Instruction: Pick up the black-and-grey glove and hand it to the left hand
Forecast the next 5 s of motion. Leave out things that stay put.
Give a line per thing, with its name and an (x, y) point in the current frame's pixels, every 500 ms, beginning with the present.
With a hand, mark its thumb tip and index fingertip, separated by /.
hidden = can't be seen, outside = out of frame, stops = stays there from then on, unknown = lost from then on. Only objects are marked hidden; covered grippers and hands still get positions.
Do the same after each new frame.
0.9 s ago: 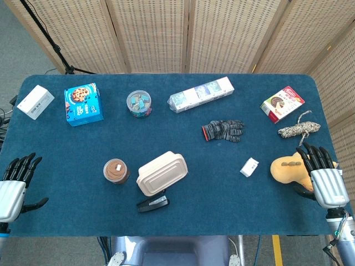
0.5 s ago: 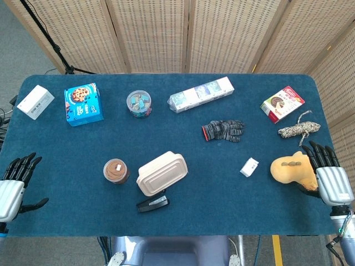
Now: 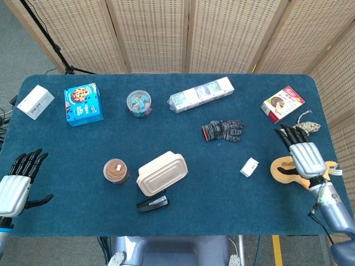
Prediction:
black-and-grey knit glove: (224, 131) (224, 131) (224, 131) (223, 131) (221, 131) (218, 129) (210, 132) (192, 138) (175, 144) (167, 148) (168, 146)
left robot hand: (53, 195)/(48, 154) (53, 196)/(48, 154) (53, 196)/(47, 154) (53, 197)/(48, 155) (54, 197)/(49, 155) (57, 196)/(57, 154) (74, 192)/(83, 152) (103, 191)/(123, 153) (122, 190)/(144, 151) (130, 189)/(152, 151) (134, 190)/(157, 151)
right robot hand: (278, 168)/(275, 130) (242, 150)/(238, 114) (227, 144)/(222, 111) (225, 144)/(221, 117) (224, 141)/(221, 120) (222, 137)/(218, 122) (214, 139)/(210, 123) (198, 146)/(194, 129) (181, 152)/(176, 134) (173, 157)/(168, 138) (172, 156)/(168, 137)

